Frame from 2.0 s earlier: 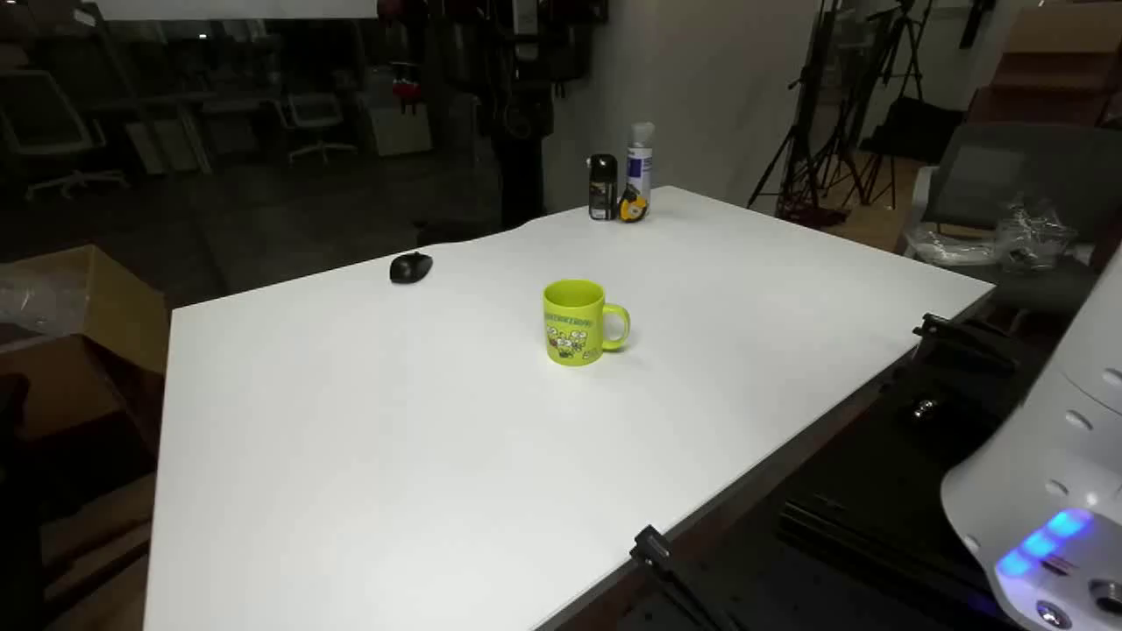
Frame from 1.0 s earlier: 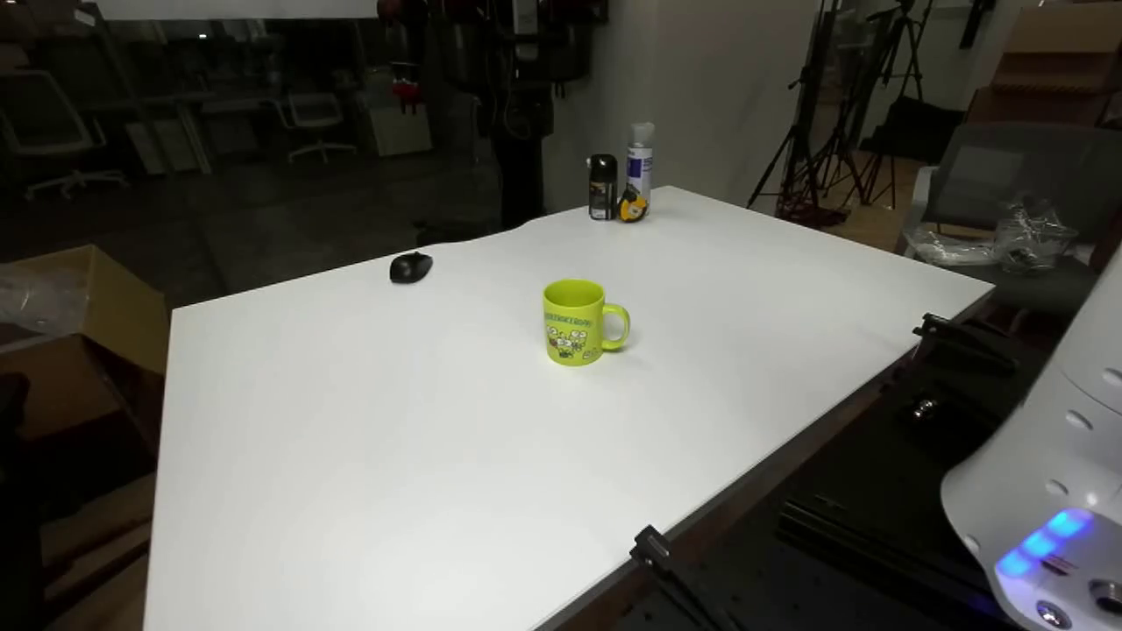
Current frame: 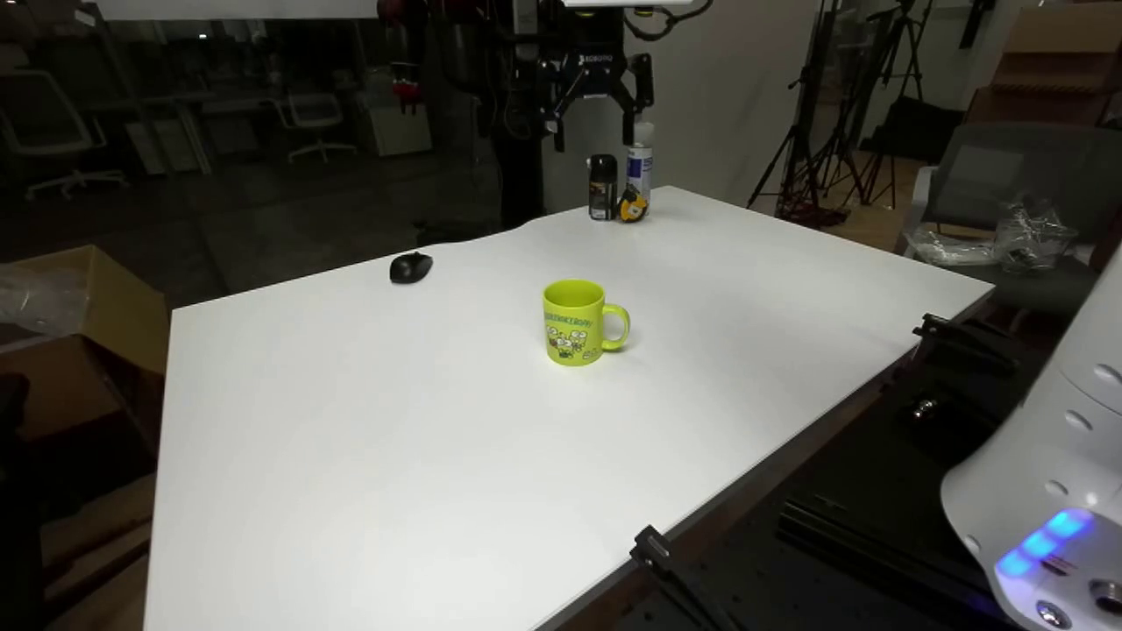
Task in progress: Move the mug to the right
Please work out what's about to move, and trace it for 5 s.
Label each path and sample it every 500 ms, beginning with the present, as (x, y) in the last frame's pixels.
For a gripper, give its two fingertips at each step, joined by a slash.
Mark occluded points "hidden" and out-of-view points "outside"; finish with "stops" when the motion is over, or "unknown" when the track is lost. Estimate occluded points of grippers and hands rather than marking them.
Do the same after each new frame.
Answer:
gripper: (624, 146)/(562, 153) (616, 185)/(560, 204) (602, 197)/(549, 217) (602, 248)/(552, 273) (608, 255)/(560, 281) (599, 270)/(568, 299) (597, 277)/(571, 308) (582, 289)/(566, 321) (568, 304)/(559, 327) (559, 318)/(556, 325) (555, 320)/(554, 323)

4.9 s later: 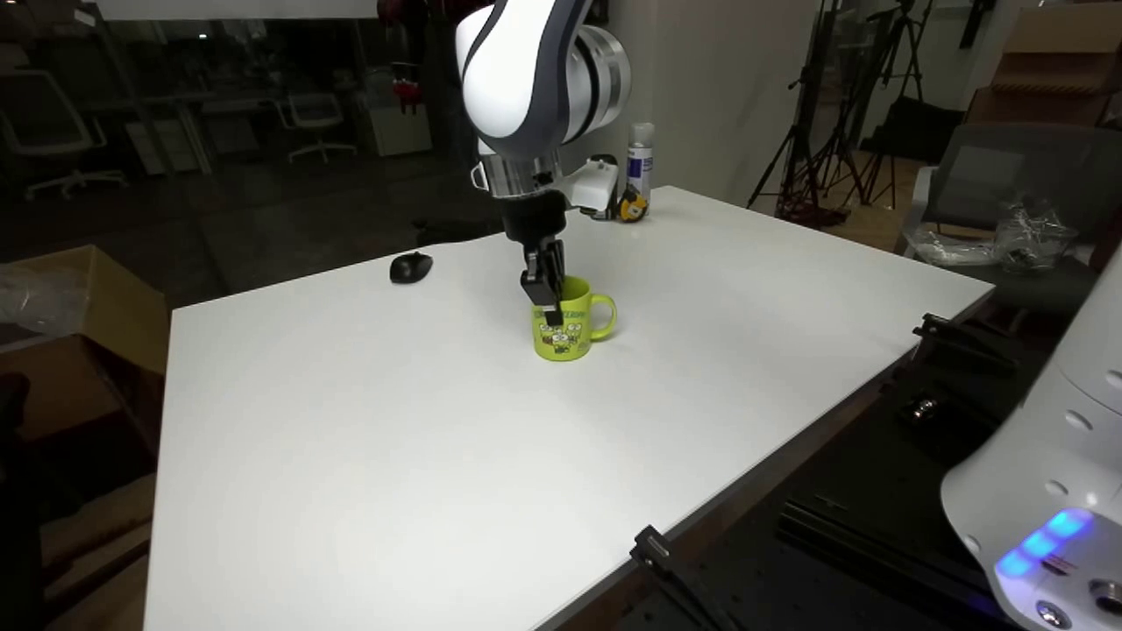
gripper: (556, 319)/(554, 323) (555, 318)/(552, 331) (541, 308)/(541, 309) (544, 304)/(544, 304) (542, 293)/(540, 299) (546, 284)/(537, 306) (550, 288)/(537, 316) (562, 311)/(550, 338) (558, 326)/(552, 339) (556, 328)/(553, 335) (553, 303)/(550, 306)

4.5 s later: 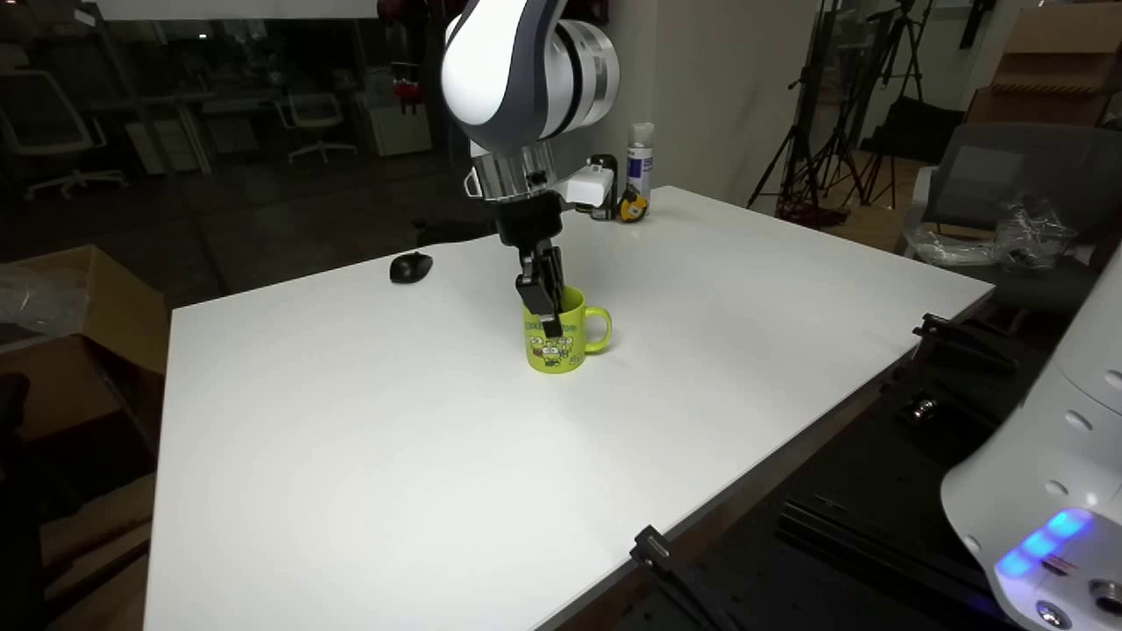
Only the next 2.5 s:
lime green mug: (561, 330) (585, 310) (608, 291) (625, 282) stops
gripper: (556, 328)/(553, 335) (554, 301)/(551, 304) (594, 275)/(590, 277) (612, 273)/(601, 277) (620, 251)/(587, 261) (620, 213)/(577, 228)

